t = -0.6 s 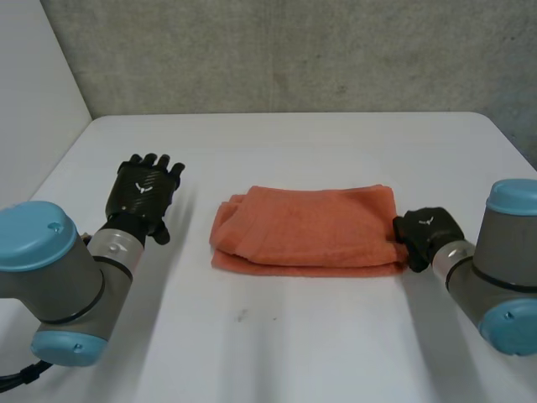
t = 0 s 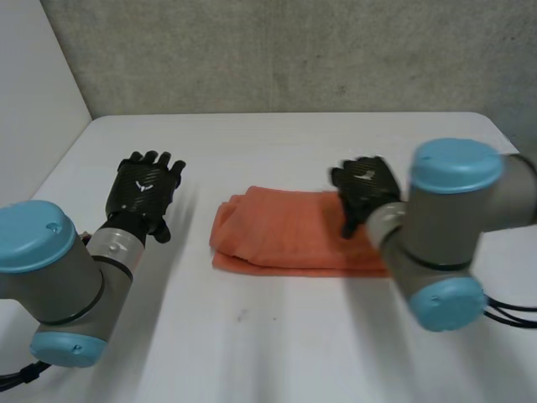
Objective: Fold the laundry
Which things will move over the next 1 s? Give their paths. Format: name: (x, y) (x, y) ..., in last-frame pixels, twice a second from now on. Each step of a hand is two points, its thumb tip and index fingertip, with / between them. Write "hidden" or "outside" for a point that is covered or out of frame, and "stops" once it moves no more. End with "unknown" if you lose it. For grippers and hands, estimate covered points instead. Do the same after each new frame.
orange towel: (307, 231) (306, 231) (277, 225)
left robot hand: (164, 239)/(181, 163) (166, 240)/(183, 165) (161, 228)/(176, 150)
right robot hand: (346, 234)/(334, 175) (393, 261)/(387, 230) (277, 200)/(258, 171)

